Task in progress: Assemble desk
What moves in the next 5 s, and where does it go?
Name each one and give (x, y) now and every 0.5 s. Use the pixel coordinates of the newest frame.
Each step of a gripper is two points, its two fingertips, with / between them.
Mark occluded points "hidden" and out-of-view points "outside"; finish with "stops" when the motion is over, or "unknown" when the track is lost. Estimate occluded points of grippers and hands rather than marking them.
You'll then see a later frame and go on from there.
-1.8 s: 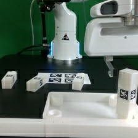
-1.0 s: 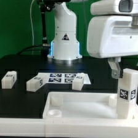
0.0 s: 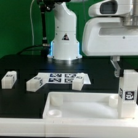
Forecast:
gripper: (123, 76)/(136, 76) (123, 76)/(137, 77) (123, 76)/(137, 77) (117, 75)/outside (120, 77)/outside (125, 77)/(136, 75) (125, 76)/(136, 75) (123, 76)/(137, 77) (122, 75)/(135, 77) (114, 75)/outside (115, 77)/outside

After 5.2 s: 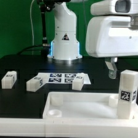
white desk leg with markers: (127, 96) (127, 96) (125, 95) (122, 95) (118, 94) stops
white square desk top: (91, 110) (91, 110) (89, 109) (86, 108) (82, 107) stops
gripper: (117, 77)/outside (122, 77)/(135, 75) (122, 76)/(134, 76) (116, 76)/(130, 76) (111, 75)/(124, 77) (105, 74)/(136, 78) (100, 52)/(131, 53) (100, 55)/(130, 56) (85, 62)/(112, 63) (70, 70)/(95, 71) (65, 73)/(89, 75)

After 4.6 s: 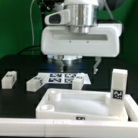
gripper: (66, 72)/(90, 73) (65, 73)/(89, 75) (63, 73)/(84, 75) (58, 72)/(78, 75) (65, 77)/(85, 78) (64, 78)/(84, 79) (64, 77)/(84, 78) (64, 81)/(84, 82) (64, 84)/(84, 85) (73, 85)/(75, 85) (74, 77)/(74, 77)

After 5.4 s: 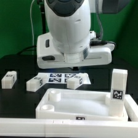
white desk leg with markers: (76, 81) (76, 81) (76, 81) (76, 81) (77, 81) (77, 81) (77, 81) (73, 74) (70, 71) (72, 68) (74, 64)
gripper: (75, 69)/(75, 69) (72, 71)/(76, 71) (60, 75)/(79, 76) (58, 77)/(75, 80) (61, 80)/(78, 84) (63, 81)/(80, 85) (69, 82)/(77, 84) (66, 79)/(74, 80) (64, 69)/(73, 70) (66, 62)/(76, 62) (67, 60)/(78, 60)

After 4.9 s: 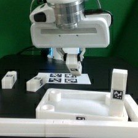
white desk leg with markers: (74, 65) (75, 63) (73, 64) (71, 65) (66, 65) (60, 67) (53, 70) (51, 74) (49, 78) (49, 81) (48, 82)
gripper: (67, 60)/(77, 60) (68, 52)/(79, 52) (67, 52)/(79, 52) (64, 49)/(77, 49) (61, 48)/(74, 48) (59, 49)/(72, 50) (45, 52)/(58, 53) (43, 56)/(57, 57) (44, 58)/(58, 59) (43, 62)/(56, 63) (43, 63)/(56, 64)

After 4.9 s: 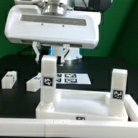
white desk leg with markers: (48, 82) (49, 82) (48, 82) (47, 83) (49, 85) (49, 87) stops
gripper: (42, 63)/(56, 64) (43, 63)/(56, 64) (43, 62)/(56, 64) (43, 65)/(56, 66) (44, 67)/(57, 68) (44, 69)/(57, 70) (37, 68)/(62, 71) (33, 60)/(62, 64) (34, 56)/(64, 59) (36, 65)/(66, 66) (36, 70)/(65, 69)

